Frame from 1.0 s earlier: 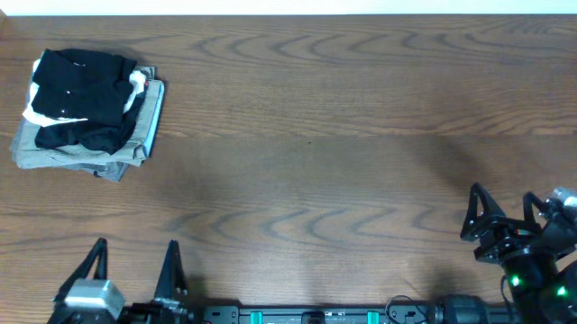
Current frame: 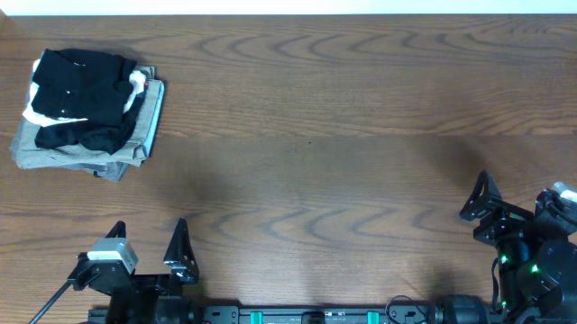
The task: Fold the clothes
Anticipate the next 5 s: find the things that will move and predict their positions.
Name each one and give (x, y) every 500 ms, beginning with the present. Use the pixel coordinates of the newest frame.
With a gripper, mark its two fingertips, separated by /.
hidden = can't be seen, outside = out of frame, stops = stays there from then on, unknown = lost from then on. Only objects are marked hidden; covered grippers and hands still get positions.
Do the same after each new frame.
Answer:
robot's left gripper: (126, 217)/(184, 215) (126, 217)/(184, 215) (126, 217)/(184, 215) (126, 217)/(184, 215) (126, 217)/(184, 215) (126, 217)/(184, 215) (126, 217)/(184, 215) (126, 217)/(184, 215) (126, 217)/(184, 215) (145, 188)/(193, 183) (157, 191)/(198, 182)
robot's right gripper: (486, 169)/(541, 191) (473, 195)/(527, 217) (466, 210)/(519, 231) (426, 178)/(476, 177) (414, 177)/(463, 171) (419, 178)/(467, 175) stops

